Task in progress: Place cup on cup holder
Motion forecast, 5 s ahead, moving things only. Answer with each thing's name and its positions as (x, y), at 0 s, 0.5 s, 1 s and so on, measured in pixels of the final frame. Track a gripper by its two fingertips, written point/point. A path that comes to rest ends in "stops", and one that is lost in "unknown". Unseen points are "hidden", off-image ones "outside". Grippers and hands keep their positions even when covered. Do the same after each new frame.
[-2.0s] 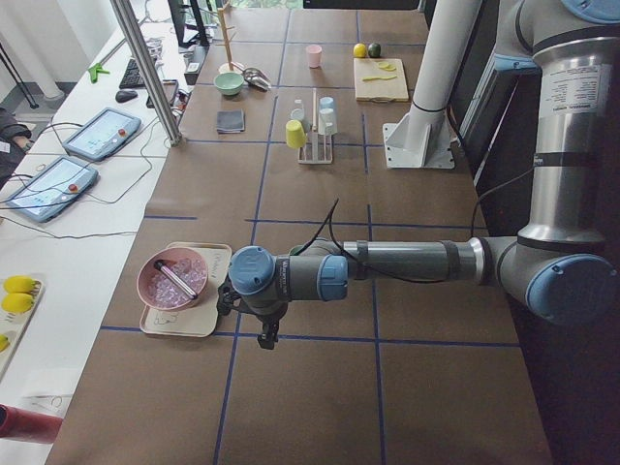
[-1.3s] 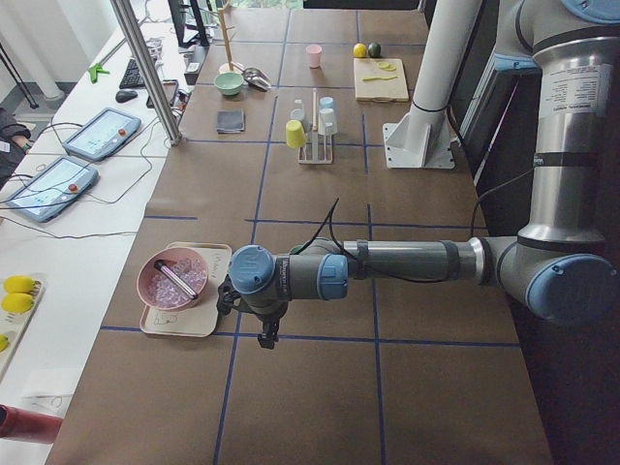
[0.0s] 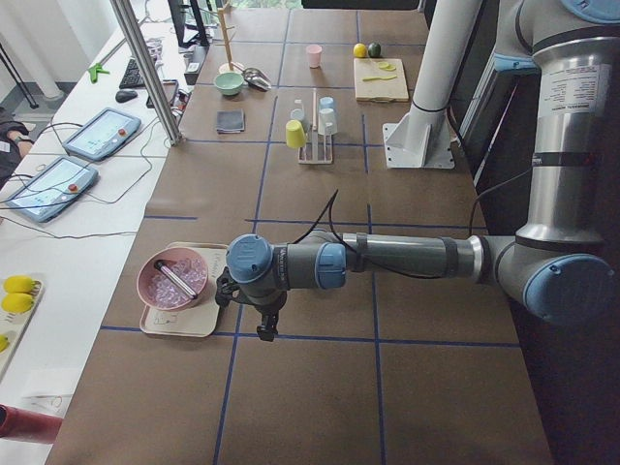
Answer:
robot's left gripper: (275, 332)/(283, 298) (270, 299)/(278, 266) (258, 266)/(269, 238) (248, 247)/(261, 222) (265, 247)/(277, 225) (271, 256)/(284, 235) (280, 264)/(292, 243) (285, 269)/(296, 248) (292, 275)/(301, 254) (300, 274)/(308, 252) (306, 274)/(312, 252)
robot's right gripper: (304, 5)/outside (304, 5)/outside (300, 6)/outside (298, 27)/(294, 18) (300, 47)/(293, 37) (310, 59)/(299, 49) (311, 58)/(299, 48) (310, 63)/(301, 53) (309, 64)/(300, 54) (314, 66)/(304, 57) (318, 61)/(306, 53)

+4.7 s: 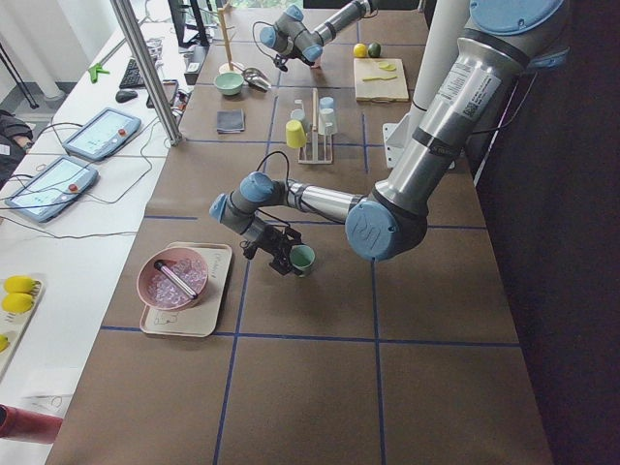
green cup: (301, 261) (304, 259) (304, 251) (295, 227) (284, 202) (268, 175) (264, 148) (266, 121) (267, 94) (282, 82) (308, 83)
pink cup: (314, 56) hidden hidden hidden hidden hidden hidden hidden (286, 43) (287, 48) (290, 58)
robot's left gripper: (303, 274)/(309, 252) (307, 274)/(313, 252) (310, 270)/(315, 254) (300, 249)/(306, 234) (283, 216)/(292, 200) (258, 185)/(272, 173) (246, 151)/(264, 143) (244, 124)/(263, 119) (253, 95)/(273, 92) (270, 88)/(290, 86) (298, 79)/(316, 74)
robot's right gripper: (315, 64)/(304, 55) (320, 62)/(308, 54) (322, 61)/(309, 53) (322, 59)/(309, 51) (323, 58)/(310, 51) (323, 57)/(312, 51) (322, 55)/(312, 50) (315, 59)/(304, 54) (302, 64)/(290, 62) (290, 47)/(276, 45) (293, 69)/(278, 66)

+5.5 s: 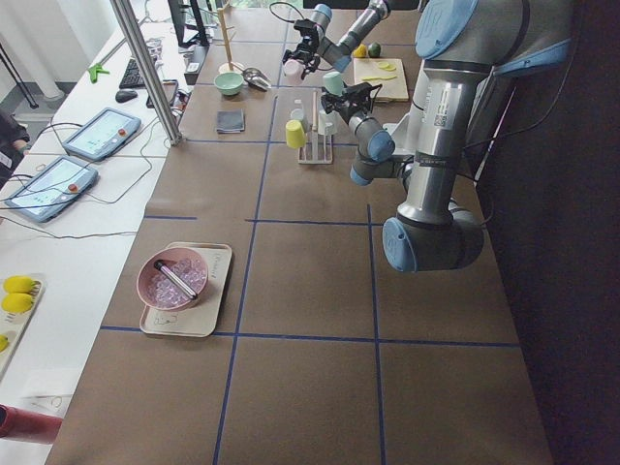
green cup: (333, 84) (331, 95) (329, 106) (328, 109) (327, 111) (326, 111) (325, 112) (325, 116) (326, 124) (327, 131) (327, 134)
pink cup: (293, 69) (294, 76) (294, 83) (294, 85) (295, 87) (295, 89) (296, 90) (297, 94) (297, 100) (297, 106) (297, 108)
robot's left gripper: (324, 89)/(340, 83) (323, 98)/(339, 93) (320, 109)/(336, 104) (319, 115)/(334, 110) (319, 112)/(334, 107) (318, 112)/(333, 107) (316, 115)/(331, 109) (316, 116)/(330, 111) (313, 119)/(334, 112) (310, 109)/(331, 102) (295, 93)/(317, 87)
robot's right gripper: (301, 79)/(286, 76) (298, 84)/(283, 80) (303, 94)/(289, 90) (305, 96)/(290, 92) (303, 99)/(289, 95) (304, 100)/(290, 96) (304, 101)/(290, 97) (309, 102)/(290, 97) (309, 99)/(291, 96) (302, 88)/(286, 86) (291, 72)/(281, 68)

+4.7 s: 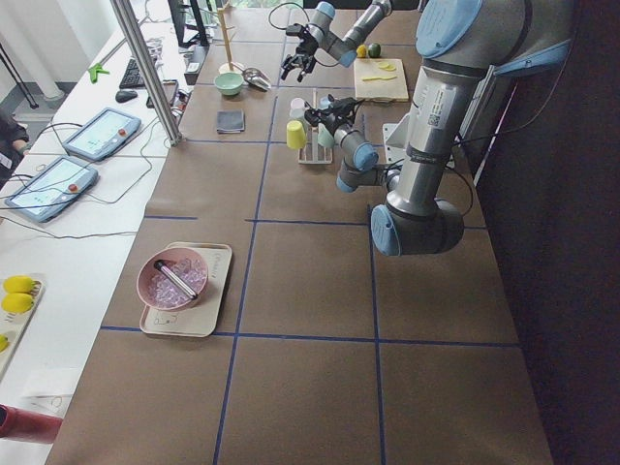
robot's left gripper: (306, 103)/(328, 96) (291, 90)/(312, 84) (271, 80)/(293, 73) (266, 90)/(287, 80) (267, 126)/(286, 113) (269, 195)/(284, 176) (271, 253)/(279, 230) (266, 307)/(270, 276) (274, 349)/(279, 314) (279, 358)/(283, 322) (275, 353)/(280, 317)
robot's right gripper: (298, 82)/(283, 80) (290, 64)/(282, 59) (305, 27)/(305, 23) (325, 10)/(328, 6) outside outside outside outside (317, 1)/outside stops

